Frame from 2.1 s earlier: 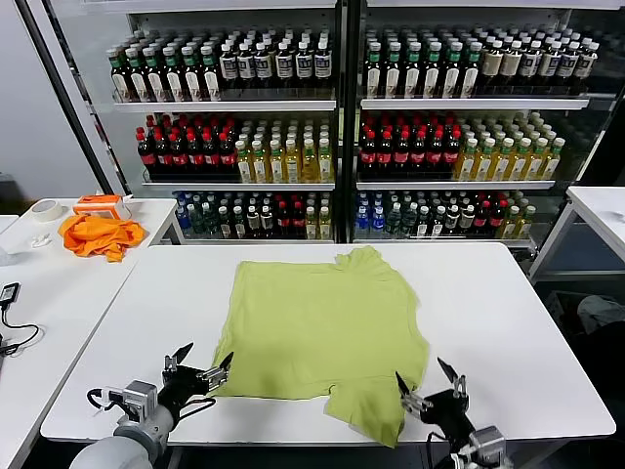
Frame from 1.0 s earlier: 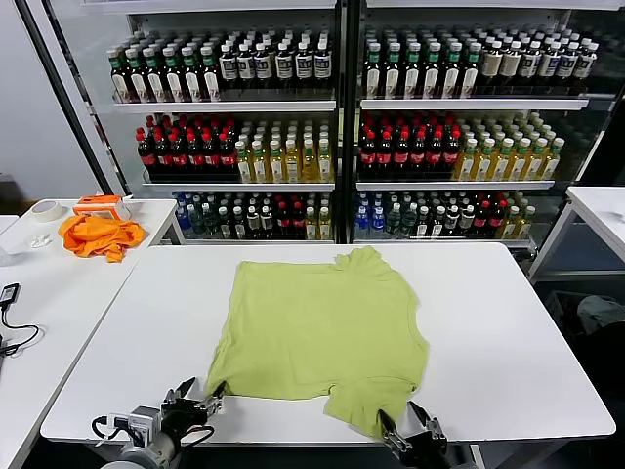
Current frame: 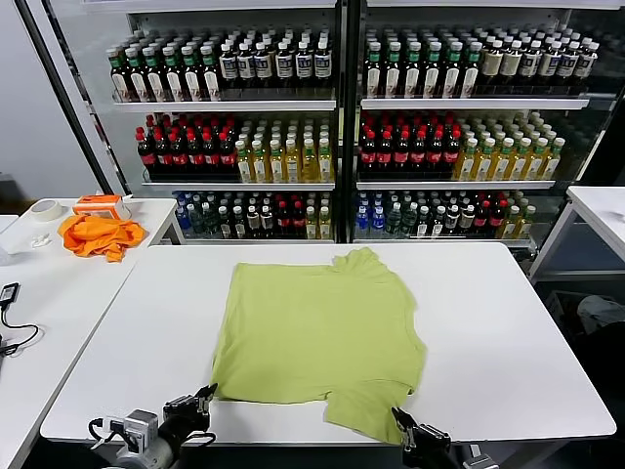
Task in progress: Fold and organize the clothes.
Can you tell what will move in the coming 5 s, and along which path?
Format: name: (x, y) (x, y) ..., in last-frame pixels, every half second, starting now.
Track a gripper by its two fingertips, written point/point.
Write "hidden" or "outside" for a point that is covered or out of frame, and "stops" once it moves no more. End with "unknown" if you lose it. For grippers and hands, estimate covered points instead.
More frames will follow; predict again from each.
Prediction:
light green T-shirt: (321, 339) (320, 347) (319, 350) (319, 350) (319, 350) (319, 350) (321, 347) (324, 343) (324, 333) (323, 328) (322, 326)
robot's left gripper: (216, 384)/(218, 384) (217, 400)/(219, 401) (218, 398)/(220, 399) (220, 396)/(223, 397) (222, 397)/(224, 398) (222, 395)/(224, 395) (217, 397)/(219, 398) (216, 374)/(218, 375) (222, 343)/(224, 343) (228, 332)/(230, 332) (222, 325)/(228, 326)
robot's right gripper: (397, 419)/(395, 420) (404, 428)/(401, 429) (416, 408)/(392, 416) (411, 408)/(376, 420) (397, 415)/(385, 418) (391, 416)/(389, 417) (394, 428)/(391, 429) (401, 389)/(398, 390) (400, 357)/(397, 357) (395, 351)/(392, 351) (406, 344)/(392, 346)

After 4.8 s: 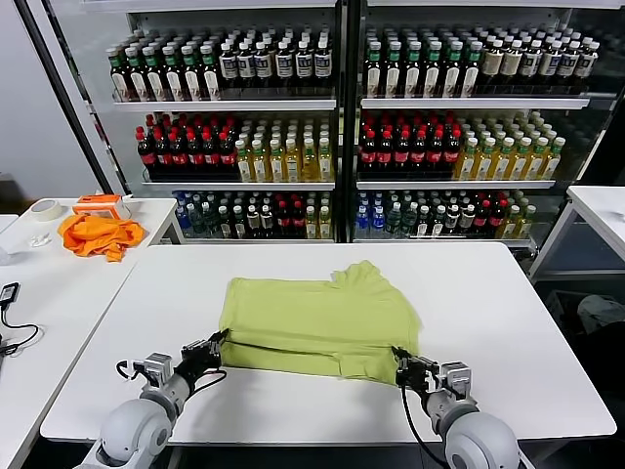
light green T-shirt: (322, 326) (321, 325) (321, 325) (321, 325) (318, 328) (318, 338) (318, 349) (318, 360) stops
robot's left gripper: (227, 328)/(229, 328) (206, 322)/(223, 325) (205, 334)/(239, 338) (214, 352)/(234, 355) (223, 359)/(225, 360) (216, 379)/(218, 379) (205, 389)/(215, 392) (195, 349)/(227, 359) (199, 312)/(234, 321) (205, 300)/(237, 308) (208, 301)/(238, 308)
robot's right gripper: (398, 347)/(392, 348) (421, 342)/(393, 346) (431, 366)/(394, 374) (418, 373)/(398, 376) (407, 377)/(404, 378) (416, 402)/(414, 402) (431, 401)/(416, 406) (447, 339)/(408, 347) (417, 293)/(382, 296) (392, 286)/(360, 288) (384, 286)/(353, 288)

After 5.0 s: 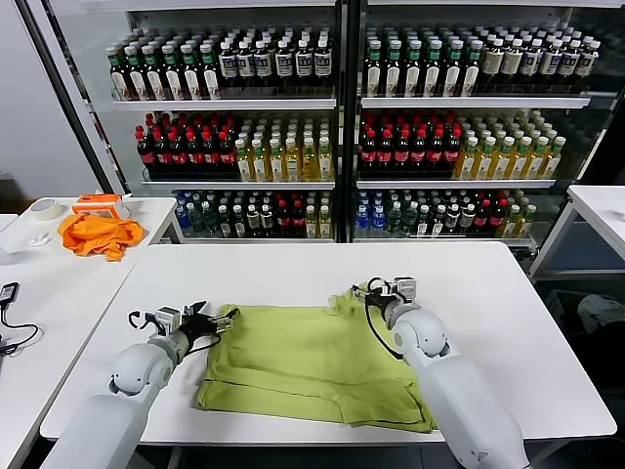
light green T-shirt: (318, 362) (315, 360) (312, 358) (311, 357) (310, 361) (309, 366) (307, 370) (306, 372) stops
robot's left gripper: (208, 301)/(238, 308) (220, 305)/(236, 309) (229, 307)/(231, 307) (222, 308)/(223, 308) (221, 308)/(222, 308) (220, 317)/(221, 318) (221, 324)/(223, 325) (220, 330)/(222, 330) (219, 337)/(220, 337) (217, 338)/(219, 339) (214, 343)/(218, 344)
robot's right gripper: (384, 286)/(353, 288) (371, 288)/(358, 289) (367, 285)/(365, 286) (372, 284)/(370, 284) (378, 299)/(376, 300) (384, 320)/(381, 320) (387, 332)/(384, 333) (389, 341)/(386, 342) (384, 353)/(382, 353) (385, 360)/(383, 361) (389, 365)/(379, 368)

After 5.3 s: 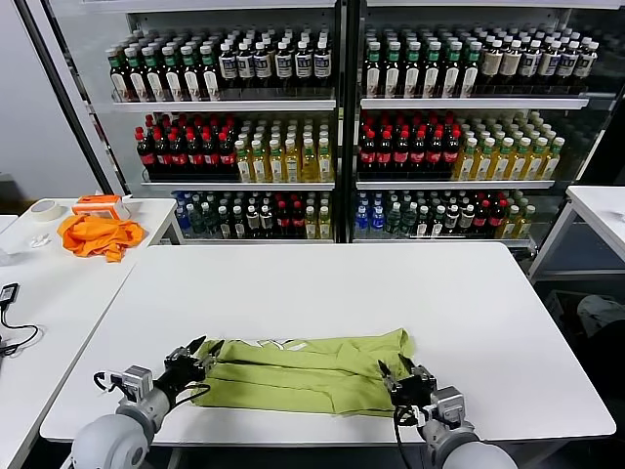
light green T-shirt: (305, 375) (305, 375) (304, 374) (303, 373) (296, 372) (260, 368) (245, 366) (262, 366) (270, 365) stops
robot's left gripper: (208, 336)/(225, 340) (192, 353)/(228, 352) (200, 360)/(224, 358) (216, 359)/(219, 359) (185, 341)/(188, 341) (122, 327)/(125, 327) (195, 322)/(198, 322) (260, 330)/(263, 330) (285, 331)/(288, 331) (300, 334)/(306, 334) (276, 318)/(302, 317)
robot's right gripper: (404, 356)/(380, 363) (430, 354)/(390, 364) (436, 355)/(396, 365) (443, 346)/(404, 356) (446, 342)/(406, 352) (445, 341)/(405, 351) (447, 341)/(406, 350) (444, 340)/(404, 350) (445, 340)/(405, 349) (443, 340)/(403, 350) (440, 338)/(400, 348)

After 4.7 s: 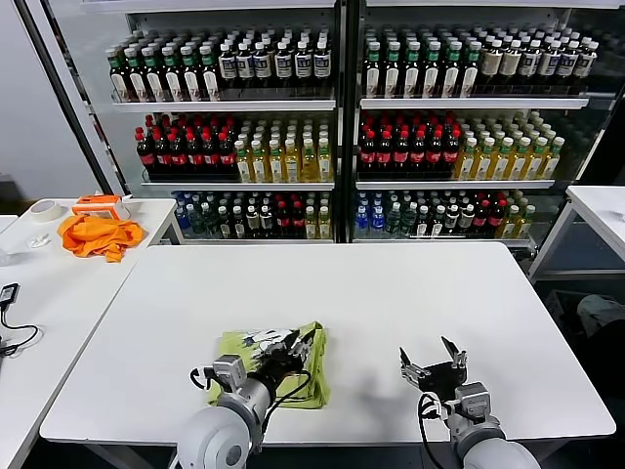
light green T-shirt: (270, 367) (270, 367) (270, 367) (270, 367) (271, 366) (267, 364) (186, 348) (138, 338) (217, 352) (235, 355) (253, 358)
robot's left gripper: (301, 330)/(314, 330) (238, 323)/(273, 322) (203, 346)/(241, 345) (204, 354)/(241, 354) (223, 356)/(240, 357) (227, 348)/(229, 348) (140, 320)/(143, 320) (140, 305)/(143, 306) (264, 329)/(267, 329) (280, 303)/(300, 302) (220, 289)/(260, 293)
robot's right gripper: (440, 341)/(400, 351) (438, 337)/(398, 348) (438, 340)/(399, 350) (435, 343)/(396, 354) (438, 345)/(398, 356) (439, 341)/(400, 353) (441, 338)/(401, 350) (447, 332)/(407, 343) (448, 333)/(408, 344) (441, 333)/(401, 344) (372, 352)/(335, 363)

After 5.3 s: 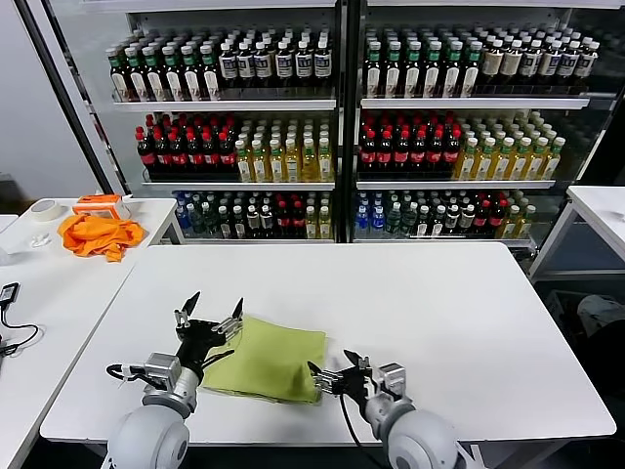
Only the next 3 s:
light green T-shirt: (264, 360) (267, 357) (270, 355) (287, 349) (325, 337) (355, 327) (355, 327)
robot's left gripper: (202, 291)/(243, 297) (198, 300)/(239, 306) (195, 303)/(236, 309) (195, 299)/(236, 306) (201, 296)/(241, 304) (203, 291)/(243, 300) (208, 281)/(247, 291)
robot's right gripper: (342, 356)/(307, 367) (326, 358)/(299, 365) (309, 361)/(302, 362) (338, 329)/(336, 330) (385, 313)/(383, 314) (413, 302)/(397, 311) (464, 281)/(428, 292)

